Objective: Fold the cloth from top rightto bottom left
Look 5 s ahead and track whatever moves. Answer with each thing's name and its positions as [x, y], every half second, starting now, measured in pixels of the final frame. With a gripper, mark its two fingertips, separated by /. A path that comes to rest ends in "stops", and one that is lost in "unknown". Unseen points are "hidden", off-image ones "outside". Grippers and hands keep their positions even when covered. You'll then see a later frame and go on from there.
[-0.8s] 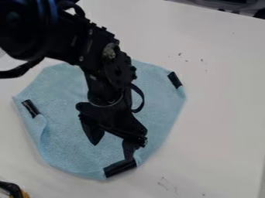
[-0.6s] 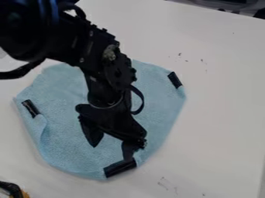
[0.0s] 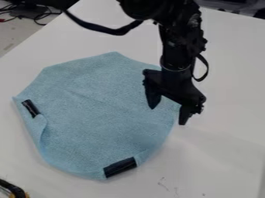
light blue cloth with black tabs: [99, 112] [99, 112] [99, 112] [99, 112] [98, 112] [95, 115] [79, 119] [53, 117] [44, 126] [42, 131] [42, 131]
black robot gripper: [152, 109]/[182, 125] [163, 85]/[190, 98] [165, 78]/[190, 89] [166, 76]/[182, 84] [166, 79]/[173, 83] [157, 70]/[162, 71] [92, 61]/[97, 60] outside outside outside [0, 97]/[24, 105]

